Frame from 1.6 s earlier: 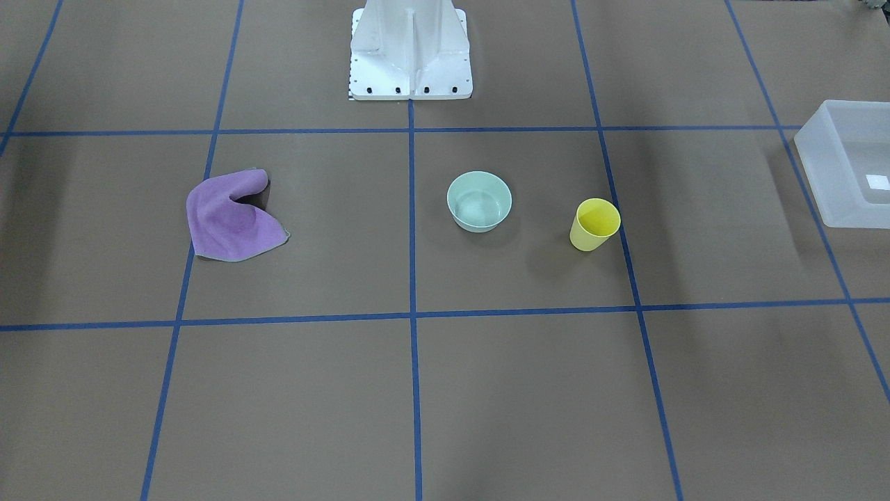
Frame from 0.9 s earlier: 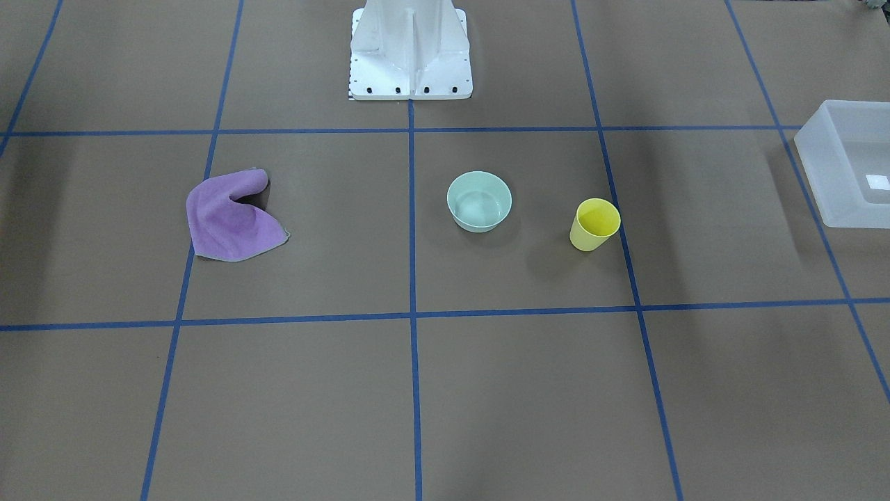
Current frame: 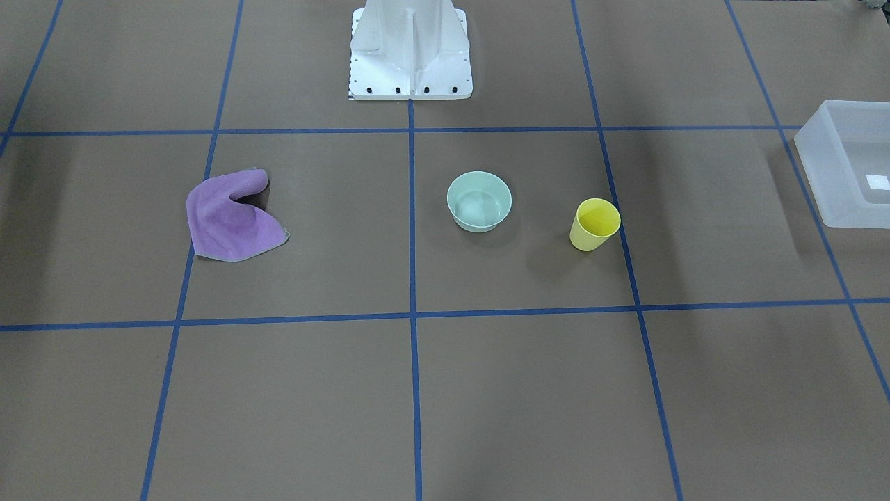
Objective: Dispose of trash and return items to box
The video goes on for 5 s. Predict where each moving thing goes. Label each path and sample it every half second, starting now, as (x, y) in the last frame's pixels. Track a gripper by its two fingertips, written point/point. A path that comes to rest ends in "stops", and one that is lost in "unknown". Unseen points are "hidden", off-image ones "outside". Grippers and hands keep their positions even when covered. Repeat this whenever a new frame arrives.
yellow cup: (595, 224) (595, 224) (595, 224) (595, 224) (595, 224) (593, 223) (592, 223) (690, 212) (761, 205) hidden hidden
robot's left gripper: outside outside (792, 245)/(744, 248) (673, 233)/(630, 238) (641, 219)/(599, 222) (631, 222)/(599, 224) (611, 221)/(609, 221) (668, 197)/(667, 197) (835, 201)/(834, 200) outside outside

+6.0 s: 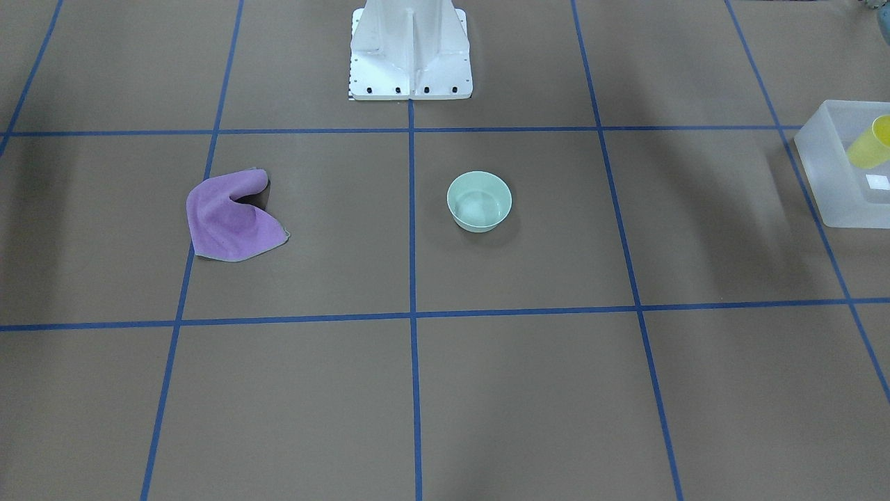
robot's left gripper: outside outside/(889, 148) outside outside outside outside/(888, 176) outside/(874, 181) outside/(864, 185) (872, 185)/(821, 190) (757, 195)/(707, 202) (621, 193)/(573, 200)
robot's right gripper: outside outside outside outside (95, 193)/(39, 202) (205, 218)/(156, 217) (250, 212)/(203, 210) (255, 205)/(217, 204) (222, 205)/(219, 205) (169, 189)/(167, 189) (5, 187)/(3, 186)

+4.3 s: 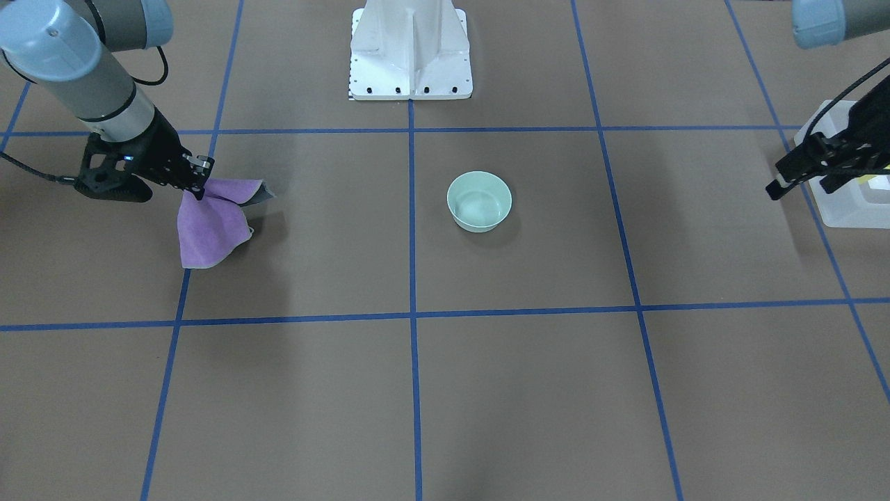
mint green bowl: (478, 202) (478, 202) (478, 202) (478, 202) (478, 202) (472, 203) (471, 207) (471, 212) (481, 222) (538, 239) (674, 230)
robot's left gripper: (819, 190)/(769, 196) (667, 194)/(619, 201) (592, 201)/(546, 207) (556, 201)/(512, 206) (529, 194)/(488, 198) (502, 205)/(486, 206) (502, 198)/(501, 198) (497, 200)/(496, 200) (514, 215)/(513, 215) (555, 227)/(554, 227) (694, 239)/(693, 239)
robot's right gripper: (201, 197)/(199, 197) (87, 188)/(85, 188) outside outside outside outside outside outside outside outside outside

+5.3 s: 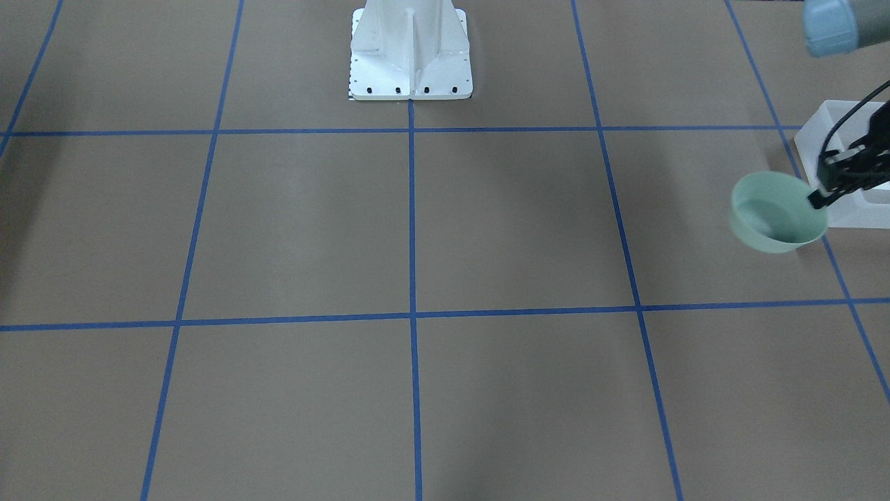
robot's left gripper: (808, 207)/(807, 207) outside outside outside outside outside outside outside outside outside outside

